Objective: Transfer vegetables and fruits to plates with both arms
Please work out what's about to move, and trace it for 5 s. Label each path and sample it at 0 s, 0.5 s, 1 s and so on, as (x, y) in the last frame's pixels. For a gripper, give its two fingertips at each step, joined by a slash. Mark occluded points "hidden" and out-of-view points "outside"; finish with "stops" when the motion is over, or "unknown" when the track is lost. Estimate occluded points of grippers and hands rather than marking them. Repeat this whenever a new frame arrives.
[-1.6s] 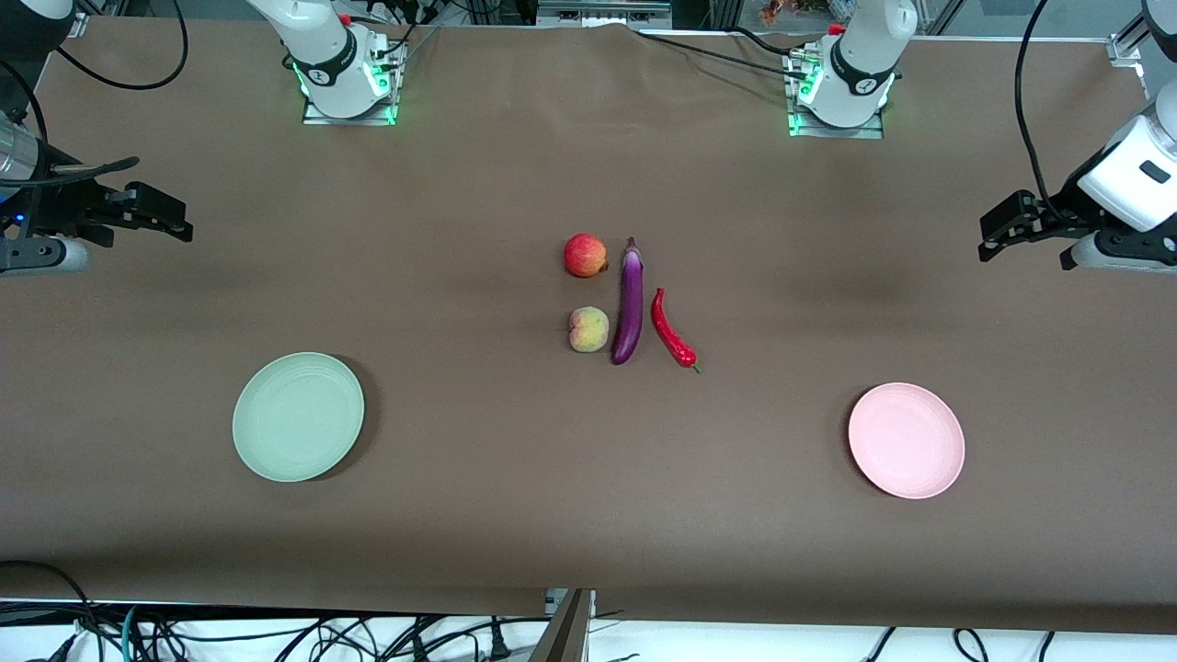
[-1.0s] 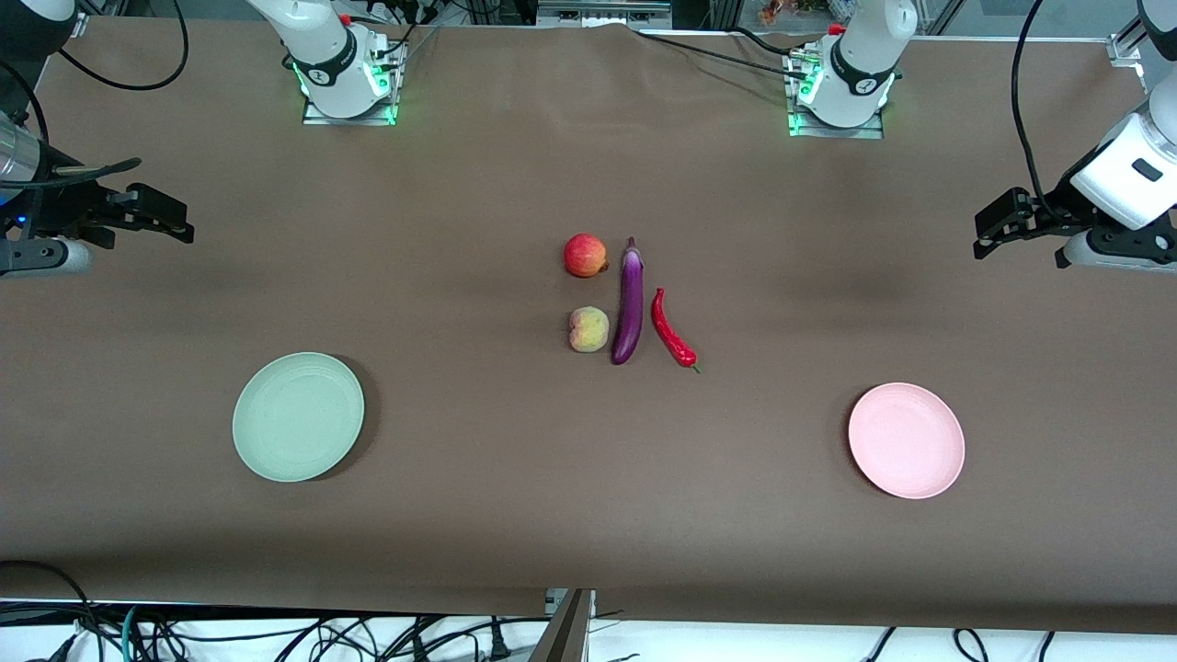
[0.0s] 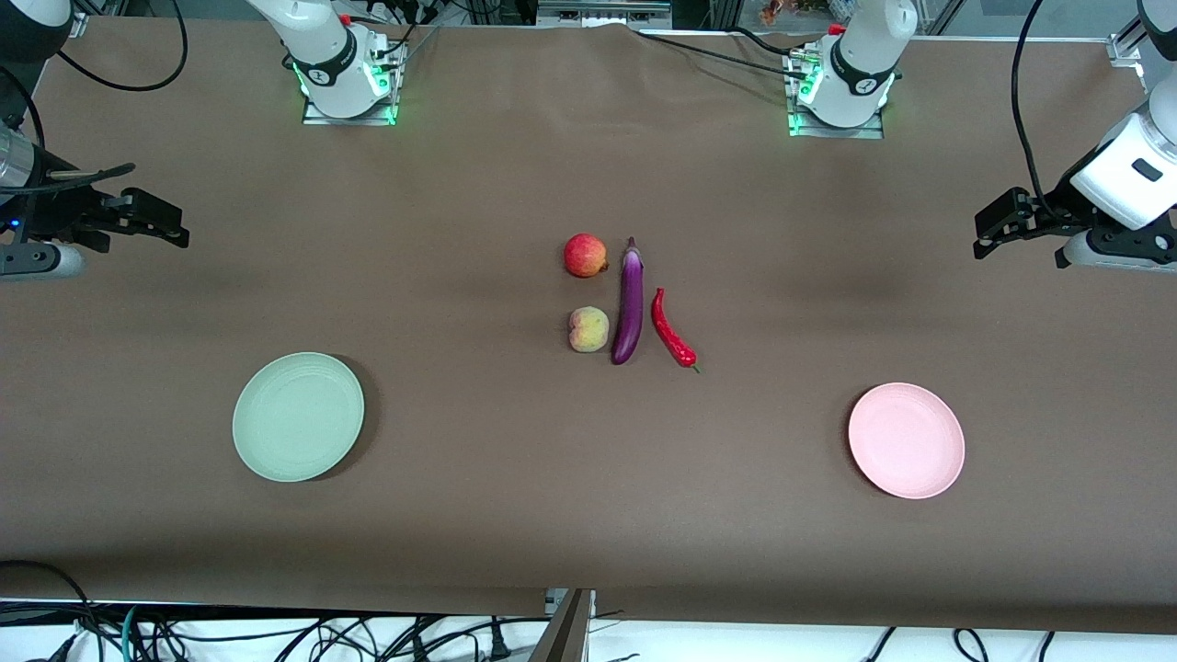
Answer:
robot's left gripper: (978, 253)/(1053, 260) (973, 244)/(1047, 251) (966, 245)/(1037, 252) (864, 291)/(926, 296) (724, 331)/(776, 316) (661, 347)/(702, 328) (668, 348)/(682, 342) (730, 367)/(742, 362) (851, 409)/(866, 409) (869, 430)/(883, 432) (870, 437)/(900, 441)
robot's right gripper: (110, 246)/(182, 241) (111, 251)/(183, 247) (111, 252)/(183, 247) (114, 253)/(186, 248) (153, 279)/(218, 275) (282, 307)/(342, 307) (454, 291)/(509, 295) (537, 262)/(587, 267) (548, 257)/(596, 260) (554, 257)/(602, 259) (559, 259)/(605, 261)

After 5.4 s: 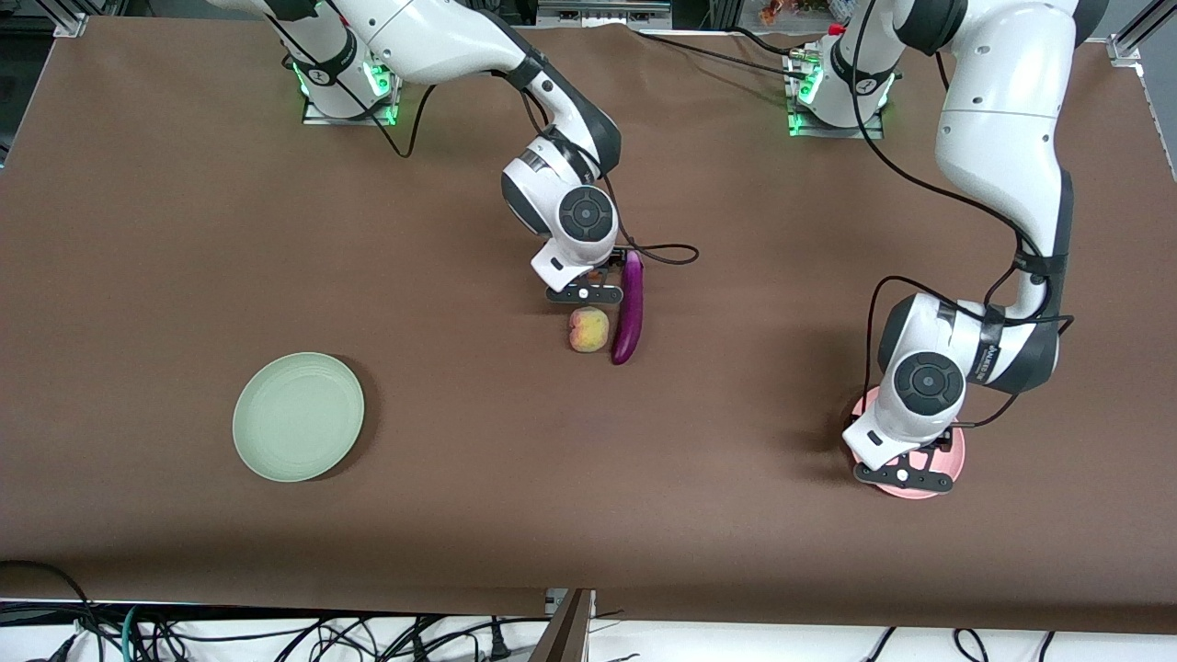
red pomegranate: hidden hidden (329, 335) (267, 364) (261, 393) (259, 399) hidden (259, 399) stops
purple eggplant: (629, 303) (629, 303) (629, 303) (629, 303) (632, 305) (678, 322) (793, 365) (902, 411) (943, 430) (934, 428) (932, 427)
robot's left gripper: (863, 437)/(920, 444) (823, 386)/(881, 394) (693, 311)/(746, 321) (619, 292)/(666, 300) (609, 292)/(648, 299) (656, 306)/(674, 308) (786, 350)/(806, 351) (917, 393)/(940, 397) (935, 418)/(956, 424) (917, 416)/(954, 426) (912, 404)/(973, 421)
robot's right gripper: (564, 262)/(602, 264) (505, 283)/(548, 286) (303, 346)/(346, 342) (244, 376)/(285, 369) (236, 404)/(277, 395) (226, 431)/(277, 419) (311, 418)/(364, 415) (494, 363)/(544, 373) (547, 342)/(595, 351) (563, 336)/(610, 343) (567, 343)/(601, 348)

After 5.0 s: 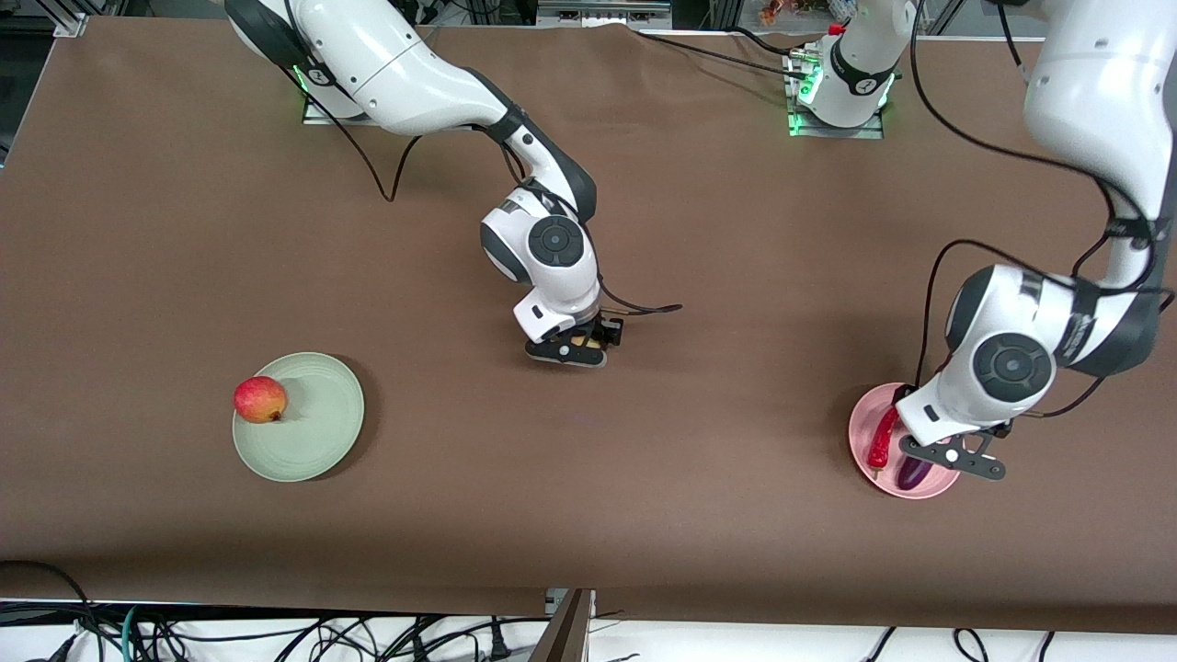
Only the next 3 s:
yellow peach: (588, 329) hidden (322, 397) (289, 399) (309, 407) stops
robot's left gripper: (911, 408)/(971, 425) (958, 349)/(1034, 360) (978, 293)/(1056, 301) (1003, 247)/(1080, 249) (988, 226)/(1066, 229) (960, 216)/(1038, 224) (956, 218)/(1034, 226)
robot's right gripper: (568, 342)/(602, 347) (468, 388)/(505, 395) (305, 413)/(345, 412) (274, 414)/(312, 412) (284, 424)/(329, 421) (224, 413)/(283, 409) (150, 325)/(223, 322)

